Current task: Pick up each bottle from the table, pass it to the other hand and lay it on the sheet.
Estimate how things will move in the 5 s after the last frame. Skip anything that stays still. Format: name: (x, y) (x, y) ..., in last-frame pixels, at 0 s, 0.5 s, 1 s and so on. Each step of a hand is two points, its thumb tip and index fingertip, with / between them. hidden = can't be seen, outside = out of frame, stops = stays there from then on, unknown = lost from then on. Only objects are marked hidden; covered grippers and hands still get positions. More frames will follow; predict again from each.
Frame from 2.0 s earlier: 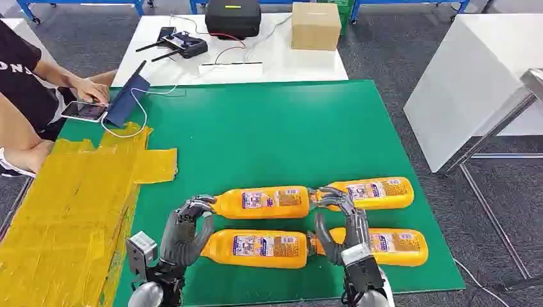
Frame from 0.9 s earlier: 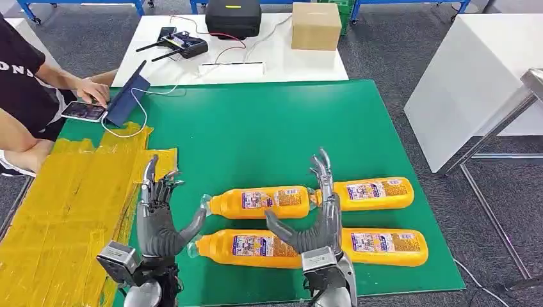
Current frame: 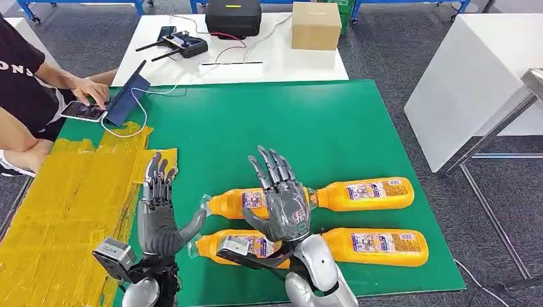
orange detergent bottle: (259, 203) (259, 203) (259, 203) (258, 199) (257, 196) (256, 194) (255, 195) (252, 197) (260, 165) (267, 152) (264, 156)
left robot hand: (203, 209)/(174, 169) (203, 207)/(176, 165) (206, 204)/(178, 164) (208, 205)/(183, 161) (209, 205)/(188, 158) (210, 206)/(191, 156) (210, 207)/(192, 156) (210, 208)/(192, 156) (211, 211)/(190, 161) (212, 212)/(190, 163) (236, 216)/(216, 167)
right robot hand: (244, 209)/(250, 157) (253, 211)/(247, 160) (265, 220)/(257, 176) (267, 218)/(262, 175) (269, 215)/(267, 174) (270, 214)/(269, 174) (270, 214)/(267, 175) (268, 214)/(265, 176) (275, 194)/(283, 154) (281, 186)/(294, 144) (270, 191)/(285, 152)

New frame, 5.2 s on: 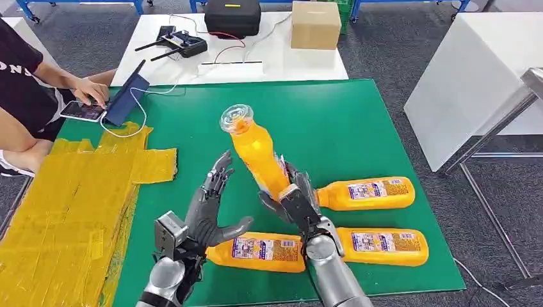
orange detergent bottle: (260, 159) (254, 167) (239, 178) (218, 188) (217, 190) (213, 188) (191, 169) (149, 158) (112, 177) (102, 189) (103, 190)
left robot hand: (252, 219)/(233, 170) (252, 211)/(236, 163) (245, 207)/(226, 159) (235, 209)/(221, 154) (235, 209)/(232, 170) (232, 205)/(226, 173) (211, 182)/(197, 154) (168, 169)/(153, 142) (128, 185)/(117, 154) (117, 195)/(109, 162) (119, 195)/(110, 154)
right robot hand: (261, 195)/(278, 159) (249, 204)/(270, 172) (237, 221)/(257, 186) (229, 226)/(243, 185) (227, 227)/(242, 185) (226, 227)/(242, 183) (227, 223)/(248, 165) (251, 213)/(284, 154) (280, 208)/(317, 159) (287, 208)/(323, 160) (287, 207)/(323, 160)

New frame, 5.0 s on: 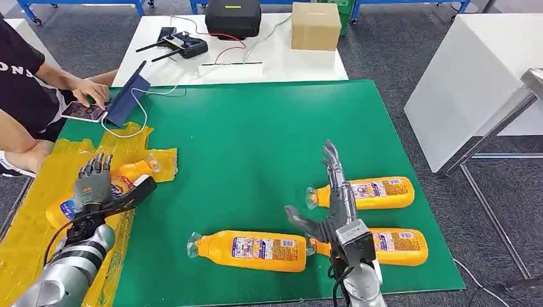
orange detergent bottle: (103, 190) (115, 188) (127, 187) (150, 205) (158, 215) (155, 212) (155, 210) (155, 208) (149, 202) (139, 193) (129, 183)
left robot hand: (119, 195)/(110, 154) (132, 191)/(125, 153) (146, 187)/(140, 152) (147, 185)/(128, 143) (145, 188)/(117, 145) (150, 176)/(100, 148) (151, 177)/(101, 149) (151, 178)/(102, 150) (152, 181)/(105, 153) (154, 185)/(108, 156) (156, 188)/(111, 159)
right robot hand: (287, 207)/(323, 160) (287, 207)/(323, 162) (287, 208)/(323, 163) (288, 209)/(324, 165) (282, 215)/(315, 166) (262, 236)/(275, 178) (266, 261)/(264, 206) (269, 286)/(253, 234) (273, 289)/(254, 238) (276, 277)/(263, 226) (279, 265)/(271, 214)
human hand on the left: outside outside outside outside outside (61, 134)/(81, 148) (79, 157)/(93, 173) (96, 179)/(105, 198) (107, 184)/(116, 204) (113, 178)/(126, 196) (120, 171)/(137, 188)

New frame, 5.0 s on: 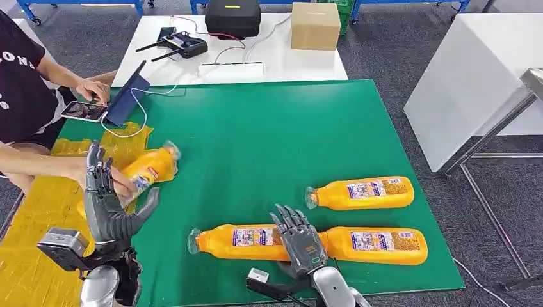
orange detergent bottle: (129, 183) (135, 114) (137, 109) (139, 110) (139, 107) stops
orange detergent bottle: (251, 243) (249, 229) (247, 222) (247, 219) (241, 215) (245, 205) (259, 191) (270, 177) (269, 168) (251, 170) (214, 184)
left robot hand: (156, 188)/(111, 159) (158, 184)/(110, 154) (167, 181)/(116, 150) (171, 181)/(119, 150) (164, 187)/(114, 155) (151, 196)/(105, 159) (136, 205)/(95, 161) (139, 213)/(103, 164) (200, 212)/(173, 168) (208, 214)/(187, 169) (207, 211)/(185, 165)
right robot hand: (279, 265)/(271, 214) (280, 246)/(272, 204) (279, 238)/(271, 200) (280, 237)/(272, 198) (276, 237)/(269, 196) (278, 231)/(276, 189) (287, 222)/(291, 181) (293, 213)/(303, 172) (287, 204)/(301, 166) (271, 206)/(284, 168) (243, 218)/(249, 174)
human hand on the left: (120, 171)/(137, 188) (121, 119)/(146, 127) (125, 114)/(151, 123) (127, 115)/(149, 133) outside outside outside outside outside outside outside

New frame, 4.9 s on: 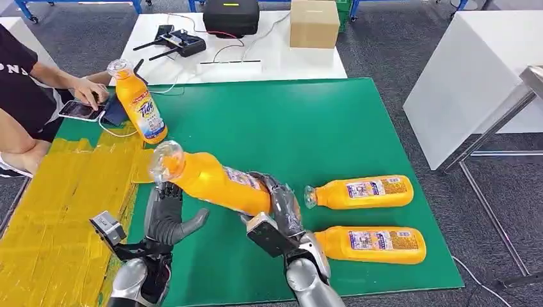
orange detergent bottle: (216, 183) (208, 187) (201, 191) (194, 195) (192, 196) (189, 197) (183, 198) (180, 200) (189, 181) (182, 156) (170, 130)
left robot hand: (206, 210)/(184, 165) (209, 213)/(190, 167) (212, 217)/(196, 169) (215, 220)/(202, 171) (214, 219)/(203, 172) (213, 219)/(203, 172) (209, 219)/(206, 180) (206, 218)/(203, 185) (215, 202)/(202, 170) (204, 177)/(188, 142) (187, 150)/(170, 112)
right robot hand: (244, 217)/(250, 173) (237, 220)/(243, 178) (230, 224)/(235, 183) (222, 227)/(227, 188) (220, 229)/(224, 190) (217, 231)/(221, 192) (212, 232)/(216, 193) (210, 232)/(214, 192) (212, 234)/(219, 181) (224, 220)/(242, 162) (238, 201)/(269, 142)

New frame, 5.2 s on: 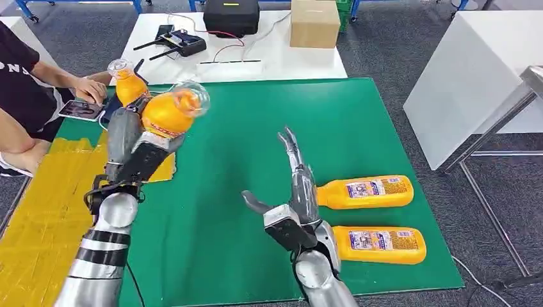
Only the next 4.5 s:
orange detergent bottle: (165, 120) (145, 154) (122, 177) (119, 175) (121, 169) stops
left robot hand: (181, 140)/(163, 100) (158, 167)/(156, 132) (135, 186)/(137, 155) (134, 187)/(131, 153) (145, 183)/(136, 148) (158, 180)/(135, 139) (164, 185)/(133, 141) (165, 195)/(136, 155) (166, 205)/(140, 168) (172, 206)/(148, 169)
right robot hand: (244, 193)/(279, 134) (264, 183)/(302, 129) (270, 180)/(308, 127) (270, 179)/(307, 126) (269, 179)/(307, 126) (272, 184)/(309, 130) (289, 188)/(318, 135) (314, 190)/(329, 138) (339, 192)/(341, 142) (338, 187)/(343, 142)

